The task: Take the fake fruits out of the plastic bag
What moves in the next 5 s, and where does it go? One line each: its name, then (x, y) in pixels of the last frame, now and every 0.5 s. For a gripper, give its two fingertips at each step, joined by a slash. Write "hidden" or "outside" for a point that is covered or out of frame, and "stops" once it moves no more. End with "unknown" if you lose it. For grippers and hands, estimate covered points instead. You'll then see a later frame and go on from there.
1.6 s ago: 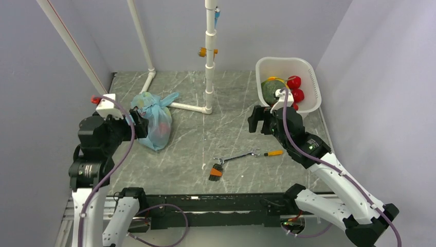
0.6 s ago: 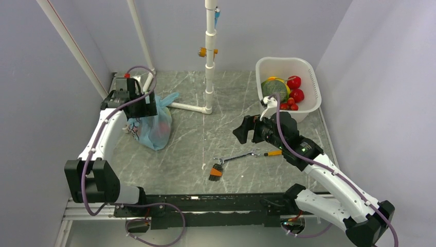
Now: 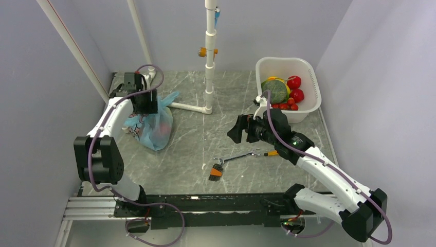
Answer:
light blue plastic bag: (151, 122) (162, 135) (173, 148) (175, 153) (175, 155) (175, 157) (174, 158) (174, 157) (176, 160) stops
robot's left gripper: (143, 113)/(157, 112) (161, 122)/(163, 122) (173, 149)/(176, 149) (163, 153)/(179, 151) (162, 130)/(180, 131) (170, 133)/(173, 133) (169, 132)/(169, 132) (161, 130)/(161, 130) (157, 130)/(157, 130) stops
robot's right gripper: (228, 133)/(245, 130) (226, 138)/(242, 136) (210, 160)/(225, 155) (190, 156)/(204, 149) (183, 152)/(196, 146) (180, 149)/(192, 144) (177, 146)/(181, 144) (186, 151)/(186, 151) (195, 166)/(195, 165) (187, 165)/(195, 159) (171, 157)/(185, 146)

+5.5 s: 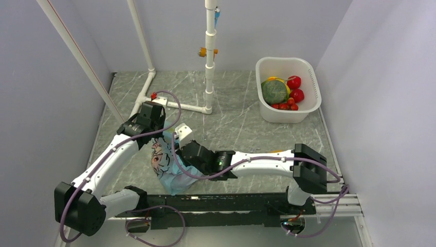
light blue plastic bag: (174, 161) (174, 161) (174, 162) (173, 162) (172, 160) (173, 159) (174, 157) (174, 157) (169, 139) (166, 121) (169, 125)
robot's left gripper: (157, 130)/(157, 130) (151, 131)/(151, 131) (146, 131)/(146, 131) (146, 128)/(146, 128) (146, 127)/(148, 128) (143, 133)/(163, 133) (170, 161)/(181, 159) (174, 152)/(175, 152) (137, 98)/(137, 98) (134, 120)/(134, 120) (146, 157)/(152, 154)
robot's right gripper: (178, 151)/(182, 148) (192, 159)/(192, 158) (198, 181)/(198, 181) (200, 191)/(202, 189) (185, 165)/(199, 152) (185, 164)/(198, 152) (185, 161)/(197, 149) (192, 158)/(193, 157) (195, 125)/(195, 124) (200, 100)/(200, 100) (204, 154)/(213, 146)

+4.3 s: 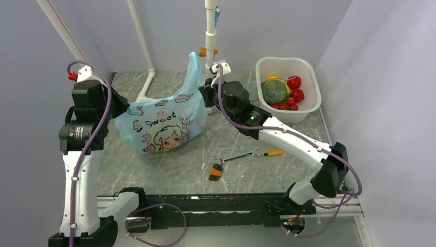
light blue plastic bag: (165, 119) (168, 123) (171, 128) (174, 133) (180, 137) (180, 139) (180, 139) stops
robot's left gripper: (126, 100)/(126, 100) (148, 149)/(148, 149) (131, 163)/(151, 158) (130, 156)/(150, 151) (129, 163)/(129, 163) (137, 173)/(137, 173) (138, 178)/(138, 178) (138, 179)/(138, 179) (135, 181)/(140, 178) (111, 154)/(134, 147) (141, 138)/(161, 139)
robot's right gripper: (199, 89)/(199, 89) (208, 142)/(212, 139) (206, 153)/(222, 141) (192, 144)/(210, 133) (229, 137)/(230, 137) (220, 151)/(229, 146) (188, 129)/(207, 115) (164, 151)/(171, 128) (172, 133)/(172, 132) (169, 136)/(170, 135) (170, 140)/(170, 138)

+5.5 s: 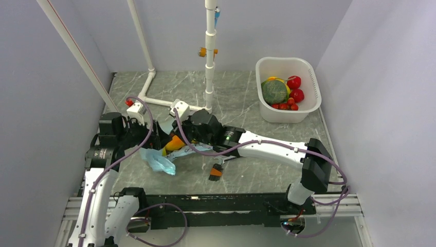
yellow fake banana: (164, 147) (163, 141) stops
robot's left gripper: (155, 134)/(172, 138) (160, 133)/(164, 133) (162, 132)/(162, 132) (163, 132)/(163, 132) (164, 133)/(164, 133) (163, 132)/(163, 132) (151, 131)/(151, 131) (146, 130)/(146, 130) (159, 131)/(159, 131) stops
robot's right gripper: (172, 132)/(172, 131) (168, 137)/(178, 127) (166, 165)/(180, 155) (176, 156)/(193, 159) (183, 140)/(200, 146) (183, 141)/(198, 148) (193, 154)/(198, 155) (200, 168)/(208, 167) (193, 168)/(210, 161) (210, 143)/(224, 142) (230, 131)/(230, 131)

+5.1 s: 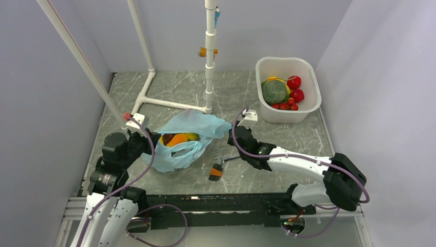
light blue plastic bag: (183, 139) (184, 141) (184, 141) (184, 142) (185, 142) (185, 143) (185, 144) (185, 146) stops
robot's left gripper: (160, 134)/(160, 134) (161, 133)/(161, 133) (162, 134)/(162, 134) (162, 134)/(162, 134) (162, 134)/(162, 134) (162, 134)/(162, 134) (162, 134)/(162, 134) (168, 136)/(168, 136) stops
robot's right gripper: (231, 130)/(231, 130) (214, 154)/(228, 146) (192, 156)/(207, 151) (178, 162)/(180, 160) (155, 199)/(158, 191) (169, 202)/(180, 183) (190, 215)/(196, 192) (186, 165)/(196, 156) (181, 153)/(187, 149) (187, 168)/(194, 162) (174, 148)/(186, 140)

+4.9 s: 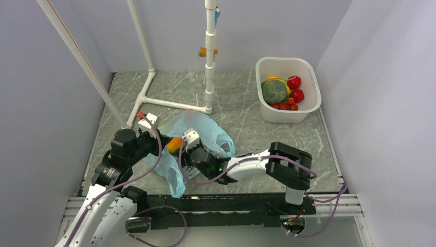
yellow fake lemon: hidden hidden hidden hidden hidden hidden hidden hidden (207, 157) (194, 173) (232, 150)
orange fake mango: (175, 144) (175, 144) (175, 144) (176, 144) (176, 143) (177, 143) (178, 143) (181, 147) (184, 149) stops
robot's right gripper: (176, 153)/(188, 145) (170, 145)/(185, 135) (180, 138)/(195, 130) (184, 130)/(198, 123) (187, 129)/(196, 124) (184, 135)/(194, 129) (180, 149)/(189, 143) (197, 140)/(207, 134) (195, 154)/(203, 147) (175, 187)/(176, 177) (218, 139)/(225, 131)

